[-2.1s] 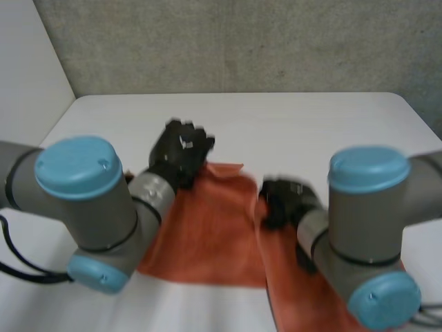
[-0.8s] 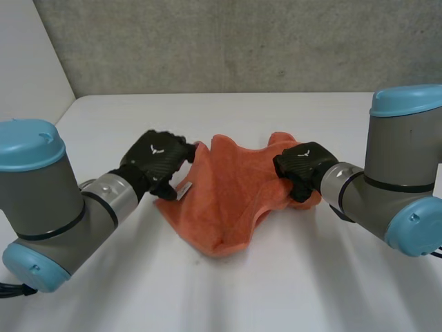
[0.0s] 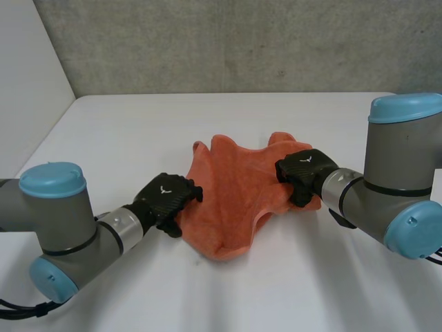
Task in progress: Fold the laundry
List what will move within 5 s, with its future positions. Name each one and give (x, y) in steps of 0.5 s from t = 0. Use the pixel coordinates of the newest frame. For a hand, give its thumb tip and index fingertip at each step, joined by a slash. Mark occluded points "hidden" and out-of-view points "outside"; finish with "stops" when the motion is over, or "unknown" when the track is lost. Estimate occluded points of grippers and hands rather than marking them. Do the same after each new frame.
orange towel: (237, 193) (239, 194) (238, 183) (229, 180) (224, 182) (231, 196) (228, 195) (223, 171) (220, 112) (216, 53) (219, 55)
left robot hand: (178, 234)/(200, 198) (184, 228)/(200, 201) (168, 195)/(182, 170) (137, 192)/(150, 165) (112, 188)/(124, 160) (114, 184)/(124, 157) (113, 183)/(123, 157) (107, 164)/(116, 137) (92, 116)/(99, 89) (77, 69)/(82, 40) (78, 77)/(83, 48)
right robot hand: (296, 203)/(281, 179) (296, 205)/(280, 182) (298, 199)/(282, 174) (287, 186)/(264, 151) (289, 191)/(265, 149) (324, 240)/(312, 205) (312, 237)/(300, 208) (302, 202)/(292, 176) (328, 136)/(318, 110) (354, 69)/(345, 43) (361, 60)/(350, 36)

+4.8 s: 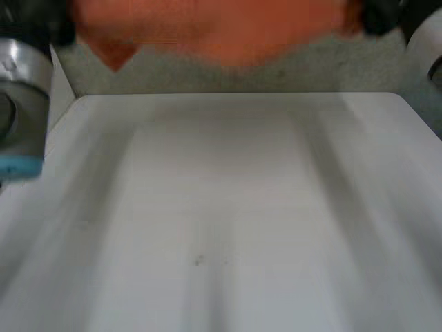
orange towel: (214, 17) (227, 111) (235, 168) (235, 170) (236, 170) (236, 180) (241, 111) (236, 86) (235, 130) (235, 163) (235, 163)
left robot hand: (68, 40)/(72, 10) (94, 132)/(99, 104) (108, 187)/(114, 161) (107, 189)/(113, 163) (106, 191)/(113, 165) (114, 213)/(122, 186) (102, 98)/(112, 63) (108, 124)/(117, 92) (110, 174)/(120, 144) (110, 200)/(121, 172) (110, 201)/(121, 172)
right robot hand: (369, 29)/(360, 3) (347, 106)/(334, 84) (329, 166)/(314, 140) (316, 199)/(304, 159) (301, 197)/(293, 172) (341, 209)/(324, 189) (373, 76)/(361, 51) (342, 126)/(326, 102) (339, 183)/(330, 154) (346, 206)/(342, 182) (350, 201)/(345, 189)

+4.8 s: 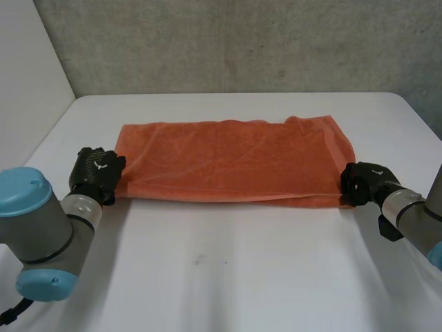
orange towel: (235, 162) (235, 164) (235, 166) (236, 167) (238, 165) (238, 123) (232, 113) (235, 182) (240, 190) (237, 179) (235, 172)
left robot hand: (110, 201)/(122, 172) (110, 201)/(121, 172) (109, 201)/(120, 172) (106, 206)/(119, 175) (102, 184)/(115, 154) (101, 129)/(110, 100) (108, 155)/(115, 127) (102, 216)/(117, 186) (100, 205)/(119, 167) (113, 165)/(131, 117) (122, 162)/(139, 105)
right robot hand: (349, 201)/(345, 190) (352, 201)/(347, 189) (354, 201)/(349, 188) (368, 193)/(361, 179) (386, 162)/(372, 146) (379, 119)/(365, 96) (362, 146)/(351, 124) (388, 215)/(368, 196) (399, 205)/(378, 177) (376, 168)/(362, 126) (364, 168)/(354, 124)

